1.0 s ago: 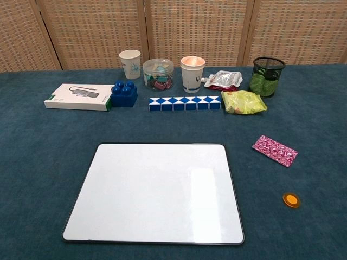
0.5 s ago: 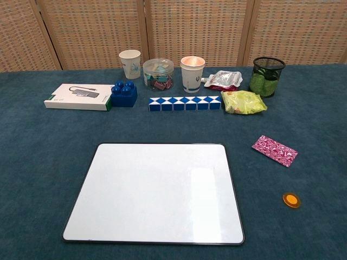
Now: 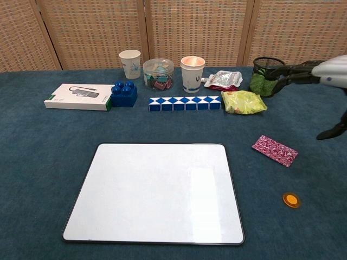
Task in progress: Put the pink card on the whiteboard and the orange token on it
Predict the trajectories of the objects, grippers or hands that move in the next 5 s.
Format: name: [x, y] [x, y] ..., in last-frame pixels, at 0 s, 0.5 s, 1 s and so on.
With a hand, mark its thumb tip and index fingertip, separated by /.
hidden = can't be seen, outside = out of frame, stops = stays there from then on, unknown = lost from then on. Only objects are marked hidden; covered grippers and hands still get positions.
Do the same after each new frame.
pink patterned card: [275, 151] [275, 151] [275, 151] [275, 151] [276, 153] [256, 151] [216, 145] [178, 153] [172, 163] stops
silver and black robot hand: [318, 138]/[274, 92] [297, 149]/[258, 119] [298, 157]/[259, 128] [295, 162]/[257, 135] [296, 164]/[259, 139] [276, 159]/[245, 135] [240, 153]/[209, 122] [210, 164]/[171, 111] [234, 163]/[198, 116] [279, 189]/[255, 164] [299, 203]/[277, 182]

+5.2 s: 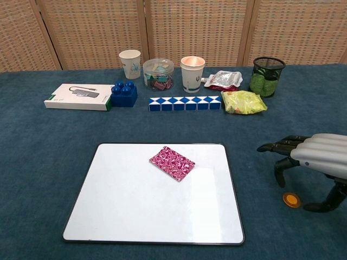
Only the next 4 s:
round orange token: [292, 200] [293, 201] [293, 201] [263, 177] [209, 153] [177, 152] [178, 156] [178, 162] [178, 162]
silver and black robot hand: [305, 207]/[282, 186] [302, 212]/[283, 193] [299, 211]/[287, 193] [268, 187]/[259, 169] [213, 162]/[207, 147] [180, 159]/[177, 146] [183, 160]/[175, 144] [200, 143]/[179, 111] [259, 102]/[236, 56]

